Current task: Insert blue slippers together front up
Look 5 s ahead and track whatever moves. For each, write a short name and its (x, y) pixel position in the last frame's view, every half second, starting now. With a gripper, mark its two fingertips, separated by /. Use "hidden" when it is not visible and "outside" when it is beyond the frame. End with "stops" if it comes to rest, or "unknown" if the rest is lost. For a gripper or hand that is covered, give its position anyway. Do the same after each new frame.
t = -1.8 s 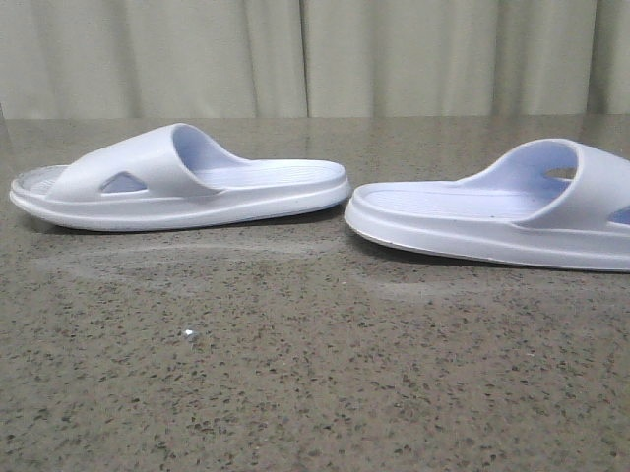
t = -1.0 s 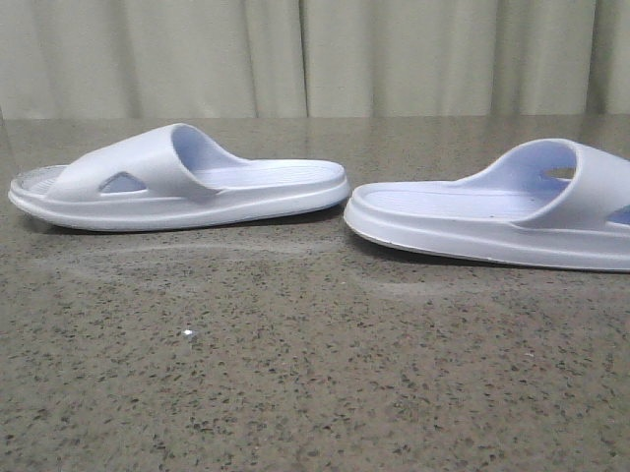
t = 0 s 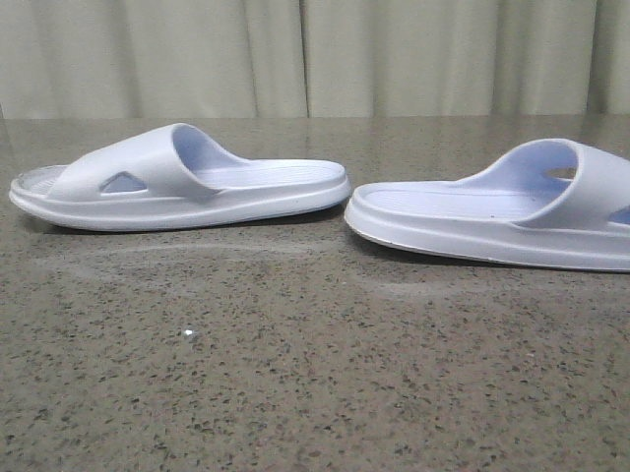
light blue slipper: (180, 185) (180, 185) (180, 185) (180, 185) (180, 185) (180, 185) (180, 185) (181, 185) (188, 184) (192, 178) (187, 149)
left gripper: outside outside outside outside outside outside outside (63, 169)/(9, 228) (74, 166)/(33, 218) (80, 156)/(51, 198) (66, 110)/(41, 138)

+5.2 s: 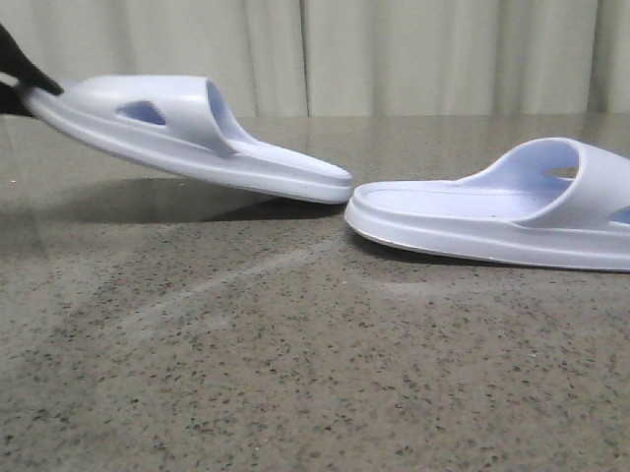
light blue slipper: (185, 138) (187, 12) (191, 17) (191, 18) (192, 20) (193, 21) (194, 22) (195, 22) stops
light blue slipper: (532, 213) (532, 213) (532, 213) (537, 213) (538, 214) (538, 214) (538, 214) (538, 214) (534, 213) (528, 201) (535, 117)

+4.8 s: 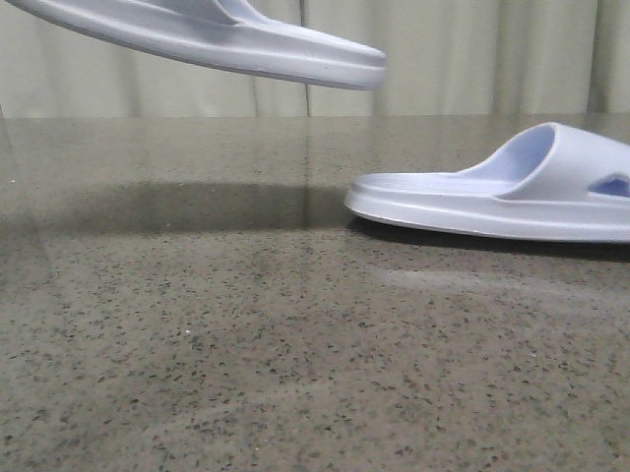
light blue slipper: (195, 22) (197, 10) (218, 7) (239, 3) (261, 0) (280, 0) (290, 0) (271, 0) (224, 2) (209, 3) (232, 2)
light blue slipper: (527, 192) (546, 16) hidden hidden hidden hidden hidden (428, 0) (371, 0) (354, 0) (380, 0)

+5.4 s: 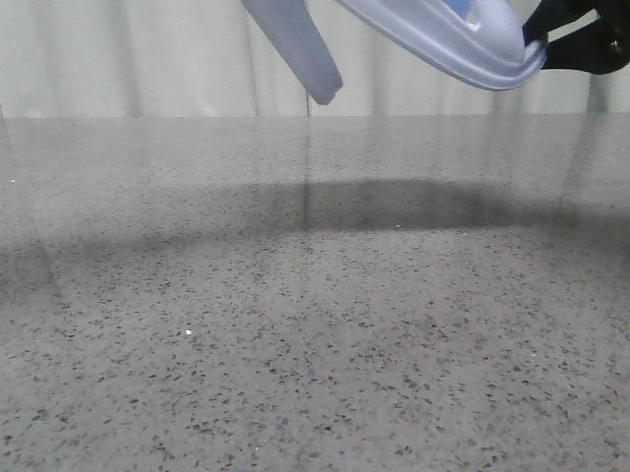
light blue slipper: (258, 0) (251, 0) (263, 0) (344, 0) (365, 35) (307, 96) (285, 132) (264, 178) stops
light blue slipper: (408, 0) (389, 0) (399, 0) hidden hidden (455, 120) (425, 133) (391, 136) stops
left gripper: outside outside outside outside outside (197, 1)/(173, 29) (177, 63)/(145, 92) (144, 85)/(75, 143) outside outside outside
right gripper: (524, 36)/(537, 64) (491, 17)/(504, 45) (508, 6)/(523, 32) outside outside outside outside outside outside outside outside

